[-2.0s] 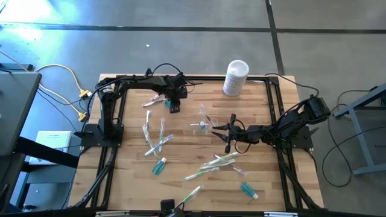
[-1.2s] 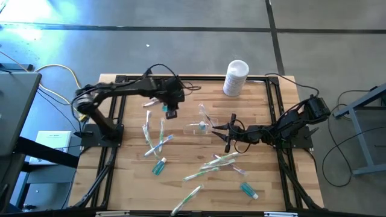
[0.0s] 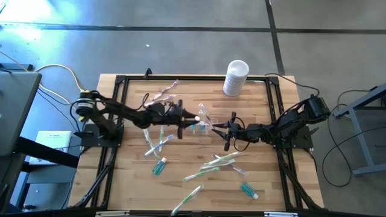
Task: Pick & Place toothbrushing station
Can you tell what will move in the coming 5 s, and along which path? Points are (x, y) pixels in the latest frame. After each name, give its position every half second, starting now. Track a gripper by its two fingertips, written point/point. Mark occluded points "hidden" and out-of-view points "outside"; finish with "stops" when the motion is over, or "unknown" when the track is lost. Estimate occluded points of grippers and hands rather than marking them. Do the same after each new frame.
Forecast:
robot's left gripper: (200, 117)/(200, 120) (205, 117)/(205, 120) (206, 118)/(206, 121) (205, 117)/(206, 123) (205, 118)/(206, 124) (204, 119)/(203, 126) (182, 137)/(179, 143) (169, 140)/(169, 146) (169, 139)/(171, 145) (167, 138)/(169, 145) (162, 132)/(164, 139)

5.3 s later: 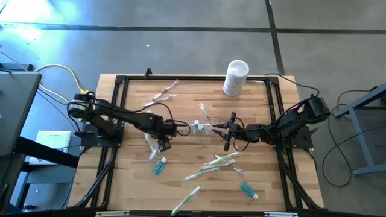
wrapped blue toothbrush: (159, 146) (159, 143) (160, 140) (161, 137) (169, 129) (177, 122) (185, 115) (188, 113) (191, 113) (192, 115) (192, 118)
robot's left gripper: (163, 133)/(166, 139) (163, 136)/(166, 142) (166, 137)/(166, 138) (172, 135)/(172, 136) (176, 133)/(176, 133) (187, 135)/(187, 135) (191, 110)/(191, 110) (191, 107)/(191, 107) (196, 107)/(196, 107) (196, 110)/(196, 110) (197, 110)/(197, 113)

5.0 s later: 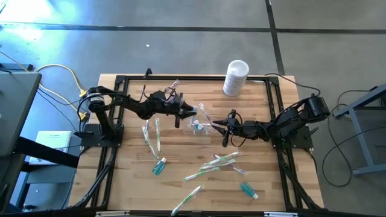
robot's left gripper: (197, 110)/(197, 113) (197, 113)/(196, 118) (197, 116)/(196, 122) (196, 113)/(195, 119) (192, 106)/(192, 112) (172, 106)/(173, 112) (162, 95)/(165, 99) (167, 97)/(170, 101) (167, 95)/(169, 99) (166, 97)/(169, 101) (168, 103)/(169, 103)

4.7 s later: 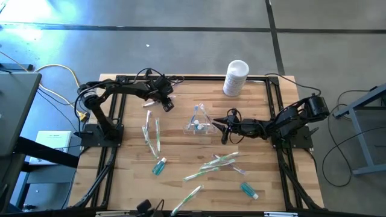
wrapped pink toothbrush: (159, 101) (162, 104) (158, 105) (163, 120) (172, 128) (177, 132) (180, 133) (183, 134) (188, 133) (195, 133) (197, 134)
robot's left gripper: (166, 99)/(169, 102) (169, 102)/(169, 102) (166, 99)/(166, 99) (175, 120)/(175, 120) (186, 133)/(186, 133) (188, 136)/(188, 136) (190, 136)/(190, 136) (195, 136)/(195, 136) (196, 134)/(196, 134) (196, 134)/(196, 135) (196, 131)/(196, 137)
robot's right gripper: (212, 123)/(213, 120) (212, 123)/(213, 120) (211, 126)/(212, 123) (211, 139)/(210, 135) (202, 138)/(202, 131) (195, 138)/(195, 128) (195, 140)/(194, 129) (195, 140)/(194, 130) (195, 139)/(194, 131) (195, 136)/(195, 134) (195, 135)/(195, 135)

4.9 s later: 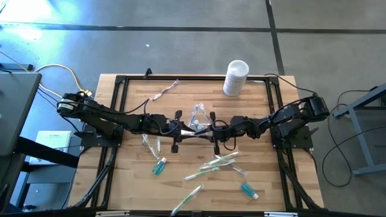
wrapped pink toothbrush: (197, 134) (198, 135) (202, 132) (206, 128) (210, 124) stops
robot's left gripper: (196, 132)/(196, 136) (195, 129)/(194, 140) (185, 131)/(184, 141) (182, 133)/(181, 142) stops
robot's right gripper: (195, 135)/(195, 135) (197, 138)/(197, 137) (215, 131)/(215, 130) (221, 119)/(221, 119) (212, 117)/(212, 116) (208, 118)/(208, 117) (207, 119)/(210, 113) (227, 137)/(228, 129) (230, 153)/(230, 147) (229, 159)/(229, 153) (228, 158)/(227, 154)

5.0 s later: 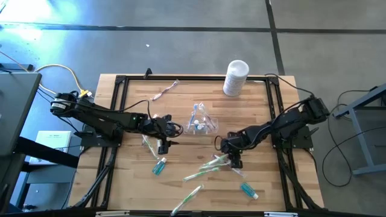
wrapped green toothbrush: (221, 159) (220, 153) (215, 145) (209, 139) (202, 138) (198, 137) (198, 140) stops
robot's left gripper: (180, 134)/(179, 143) (180, 134)/(179, 143) (189, 133)/(187, 143) (195, 133)/(194, 143) (206, 135)/(204, 143) (205, 132)/(203, 140) (204, 131)/(202, 139) (203, 135)/(202, 137) (202, 134)/(202, 135) (201, 134)/(201, 134) (195, 132)/(195, 132)
robot's right gripper: (228, 158)/(227, 154) (229, 153)/(229, 153) (223, 146)/(223, 146) (217, 140)/(217, 140) (210, 139)/(210, 139) (205, 139)/(205, 139) (203, 144)/(203, 143) (203, 143)/(203, 142) (204, 145)/(204, 139) (211, 138)/(212, 130) (229, 142)/(231, 135)

